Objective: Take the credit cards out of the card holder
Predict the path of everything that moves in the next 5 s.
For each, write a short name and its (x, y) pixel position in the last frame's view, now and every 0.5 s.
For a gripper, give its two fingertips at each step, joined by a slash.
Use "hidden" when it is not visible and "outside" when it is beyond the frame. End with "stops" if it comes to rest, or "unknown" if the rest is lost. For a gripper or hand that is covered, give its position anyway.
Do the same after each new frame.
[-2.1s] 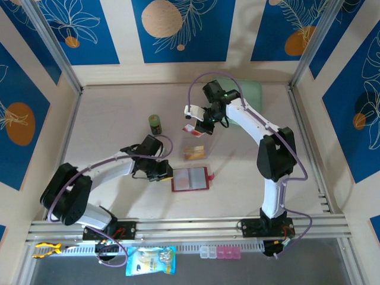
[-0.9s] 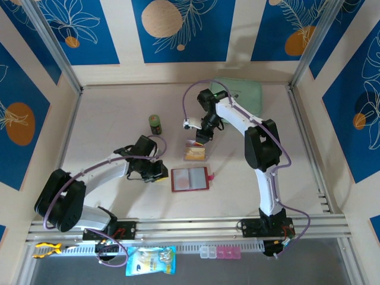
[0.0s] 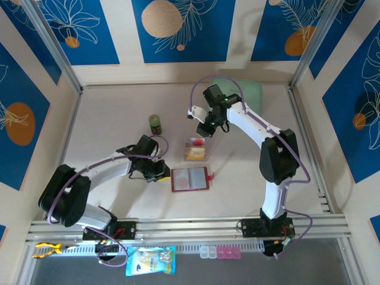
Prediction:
robot's left gripper: (169, 173)/(171, 172) (172, 173)/(173, 173) (171, 175)/(173, 174) (171, 175)/(173, 175) (171, 176)/(173, 175) (171, 176)/(173, 175) (173, 176)/(174, 175) (174, 181)/(175, 180) stops
robot's right gripper: (205, 128)/(206, 126) (201, 132)/(202, 132) (199, 130)/(199, 130) (199, 131)/(199, 131) (199, 132)/(199, 132) (197, 130)/(198, 130) (192, 143)/(194, 143) (187, 163)/(191, 163) (182, 169)/(188, 170) (185, 173)/(190, 173) (188, 172)/(194, 172)

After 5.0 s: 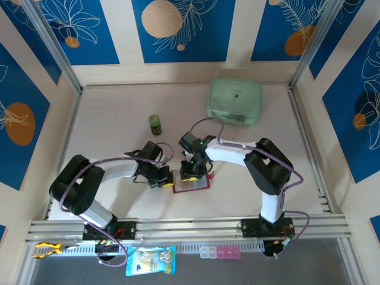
robot's left gripper: (174, 181)/(175, 180) (173, 178)/(174, 178) (179, 176)/(181, 175) (180, 177)/(183, 175) (182, 176)/(184, 175) (182, 176)/(184, 175) (183, 176)/(185, 175) (182, 175)/(187, 173) (181, 175)/(185, 173) (185, 175)/(189, 173) (188, 176)/(192, 173)
robot's right gripper: (188, 172)/(193, 172) (193, 172)/(196, 173) (194, 173)/(195, 173) (193, 173)/(194, 173) (193, 173)/(194, 174) (193, 172)/(196, 173) (197, 173)/(198, 173) stops

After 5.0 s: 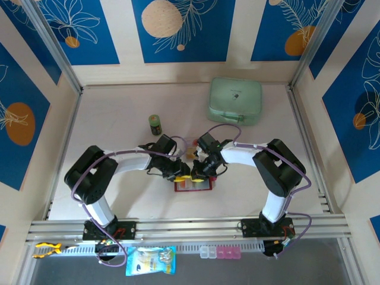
robot's left gripper: (188, 176)/(192, 173) (189, 177)/(193, 175) (193, 172)/(198, 170) (197, 172)/(202, 170) (184, 171)/(189, 169) (175, 173)/(178, 171) (177, 174)/(180, 173) (178, 174)/(180, 173) (176, 177)/(179, 174) (176, 177)/(178, 177) (177, 177)/(177, 177)
robot's right gripper: (197, 174)/(197, 174) (197, 175)/(199, 175) (206, 166)/(209, 167) (217, 167)/(220, 169) (215, 173)/(220, 175) (210, 166)/(215, 168) (193, 168)/(197, 169) (189, 170)/(192, 170) (191, 172)/(194, 173) (191, 172)/(194, 172) (184, 172)/(187, 172)

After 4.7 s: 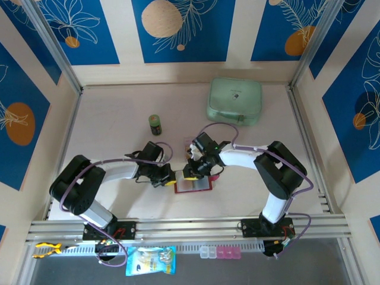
robot's left gripper: (176, 177)/(177, 177) (177, 178)/(177, 178) (176, 178)/(177, 178) (179, 174)/(181, 173) (185, 176)/(189, 173) (185, 180)/(187, 178) (187, 182)/(190, 180) (185, 181)/(189, 178) (184, 178)/(188, 175) (185, 179)/(189, 176) (188, 174)/(191, 172)

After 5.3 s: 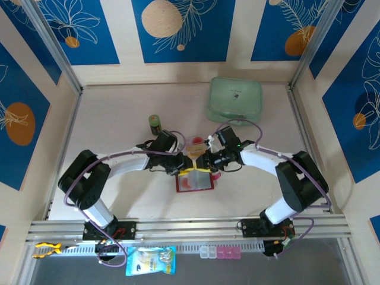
robot's left gripper: (191, 168)/(195, 165) (201, 168)/(207, 165) (203, 170)/(210, 167) (192, 165)/(198, 162) (181, 174)/(182, 174) stops
robot's right gripper: (199, 162)/(203, 163) (217, 162)/(224, 164) (219, 166)/(226, 168) (204, 166)/(209, 167) (194, 171)/(198, 171) stops

